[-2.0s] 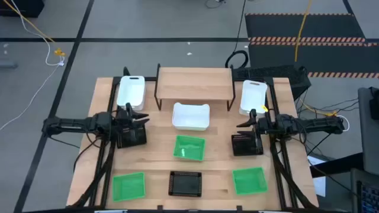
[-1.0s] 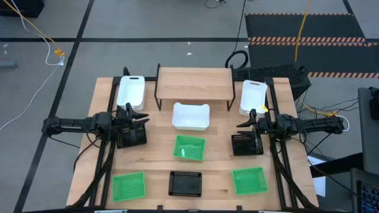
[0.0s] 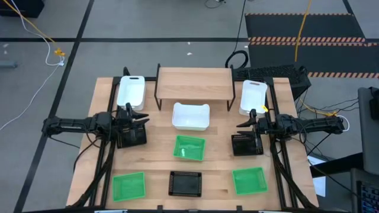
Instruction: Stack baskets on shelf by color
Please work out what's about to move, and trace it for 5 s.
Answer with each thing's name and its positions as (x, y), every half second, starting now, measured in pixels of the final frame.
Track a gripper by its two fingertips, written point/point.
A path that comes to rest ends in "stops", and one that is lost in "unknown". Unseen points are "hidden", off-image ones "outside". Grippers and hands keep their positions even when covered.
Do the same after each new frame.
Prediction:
white plastic basket: (253, 98) (253, 98) (253, 98) (253, 98) (253, 98) (253, 98) (253, 98) (253, 98) (270, 75) (253, 53) (220, 66)
robot's left gripper: (149, 116)/(150, 119) (149, 116)/(150, 119) (149, 116)/(150, 119) (146, 107)/(147, 111) (142, 103)/(144, 106) stops
robot's right gripper: (236, 133)/(235, 129) (237, 131)/(237, 126) (238, 127)/(237, 123) (236, 109)/(238, 106) (249, 113)/(253, 108) (248, 114)/(252, 107) (249, 112)/(251, 107) (249, 113)/(250, 112) (257, 96)/(257, 96) (240, 73)/(240, 73) (220, 91)/(220, 91)

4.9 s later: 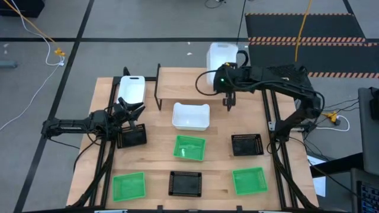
white plastic basket: (221, 63) (216, 79) (214, 77) (213, 76) (213, 76) (219, 72) (219, 75) (217, 79) stops
robot's right gripper: (221, 86)/(221, 86) (218, 94)/(218, 94) (217, 92)/(217, 89) (220, 93)/(220, 88) (220, 90)/(220, 85) (221, 89)/(221, 88) (220, 92)/(220, 92) (219, 93)/(219, 92) (218, 99)/(219, 93) (214, 120)/(212, 116) (208, 122)/(205, 120)

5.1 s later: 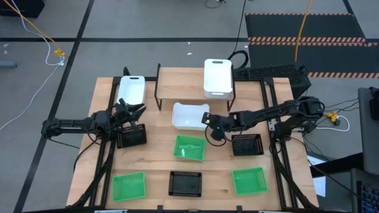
white plastic basket: (191, 117) (192, 118) (190, 120) (192, 86) (217, 44) (222, 59) (224, 65) (223, 67) (221, 70) stops
robot's right gripper: (210, 121)/(206, 120) (208, 124)/(206, 123) (205, 131)/(205, 131) (199, 107)/(199, 106) (212, 70)/(212, 70) (215, 80)/(215, 80) (219, 84)/(219, 84) (217, 86)/(217, 86) (215, 86)/(216, 83) (222, 73)/(223, 70) (223, 89)/(224, 82)

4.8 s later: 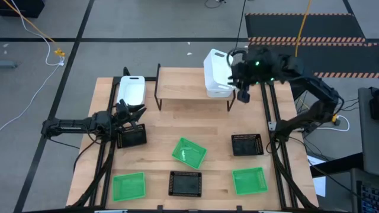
robot's right gripper: (227, 83)/(228, 79) (223, 91)/(225, 83) (224, 83)/(226, 75) (226, 86)/(226, 79) (224, 88)/(225, 81) (222, 82)/(222, 82) (223, 79)/(223, 79) (223, 85)/(223, 85) (222, 90)/(222, 88) (221, 91)/(221, 86) (224, 106)/(224, 104)

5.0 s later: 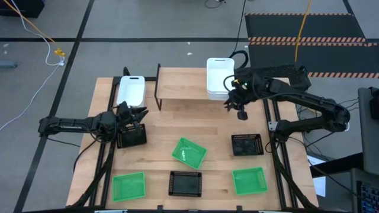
green plastic basket: (189, 153) (189, 153) (189, 153) (189, 153) (189, 153) (189, 151) (189, 146) (188, 140) (189, 138) stops
robot's left gripper: (147, 108)/(149, 111) (147, 108)/(148, 110) (146, 107)/(148, 110) (146, 107)/(148, 110) (146, 105)/(148, 108) (146, 105)/(148, 108) (146, 105)/(148, 108) (146, 105)/(148, 108) (139, 105)/(142, 108) (139, 104)/(143, 108) (136, 103)/(141, 106)
robot's right gripper: (224, 106)/(224, 104) (224, 99)/(223, 97) (223, 95)/(223, 93) (219, 105)/(219, 103) (212, 148)/(210, 143) (205, 159)/(201, 153) (202, 156)/(202, 156) (196, 148)/(196, 147) (195, 140)/(193, 135) (202, 137)/(201, 131) (204, 135)/(204, 129)

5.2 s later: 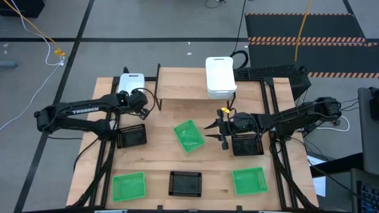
white plastic basket: (131, 91) (131, 91) (130, 89) (127, 86) (122, 76) (138, 82) (164, 83) (187, 55) (199, 48) (208, 58) (217, 68)
robot's left gripper: (139, 102)/(141, 104) (133, 99)/(139, 106) (131, 98)/(135, 105) (132, 102)/(133, 103) (126, 84)/(126, 85) (142, 89)/(142, 89) (166, 105)/(166, 105) (188, 71)/(188, 71) (215, 65)/(215, 65) (219, 78)/(219, 78) (216, 74)/(217, 77)
robot's right gripper: (204, 135)/(204, 129) (205, 136)/(204, 130) (205, 136)/(205, 130) (205, 136)/(205, 130) (205, 136)/(205, 130) (203, 134)/(203, 127) (206, 127)/(206, 121) (218, 106)/(220, 100) (228, 98)/(232, 92) (233, 97)/(237, 92) (235, 95)/(239, 91)

